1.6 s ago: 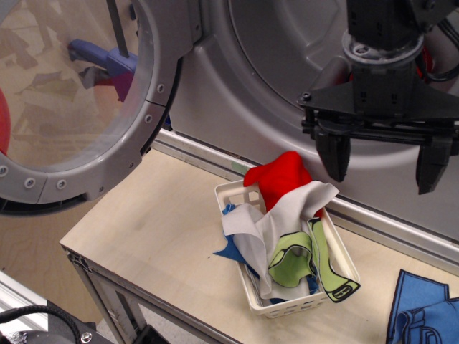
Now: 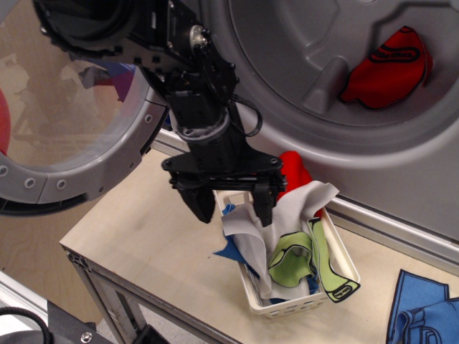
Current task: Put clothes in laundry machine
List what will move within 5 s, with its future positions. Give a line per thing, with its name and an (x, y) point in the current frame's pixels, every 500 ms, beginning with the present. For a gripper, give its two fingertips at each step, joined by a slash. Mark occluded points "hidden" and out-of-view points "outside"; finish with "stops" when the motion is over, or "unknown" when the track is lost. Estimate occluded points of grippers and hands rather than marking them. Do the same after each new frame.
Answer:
white cloth: (274, 233) (279, 240) (287, 252) (289, 259) (287, 242) (295, 185) (333, 118) (360, 72) (350, 53) (332, 62) (333, 72)
green cloth with black trim: (310, 261) (313, 263) (316, 269) (311, 274) (310, 260) (323, 214) (361, 157) (395, 107) (398, 82) (388, 84) (384, 87)
plain red cloth: (283, 182) (283, 182) (278, 184) (268, 186) (280, 165) (323, 102) (342, 34) (337, 10) (322, 9) (295, 28) (293, 39)
plain blue cloth: (260, 258) (262, 259) (264, 261) (264, 261) (267, 259) (273, 257) stops
black robot gripper: (206, 222)/(265, 226) (240, 246)/(300, 244) (269, 277)/(329, 274) (278, 288)/(322, 288) (285, 265)/(312, 266) (298, 209)/(319, 210) (336, 149)/(356, 150) (370, 95)/(388, 95) (361, 79)/(392, 74) (329, 92)/(391, 81) (311, 99)/(377, 92)

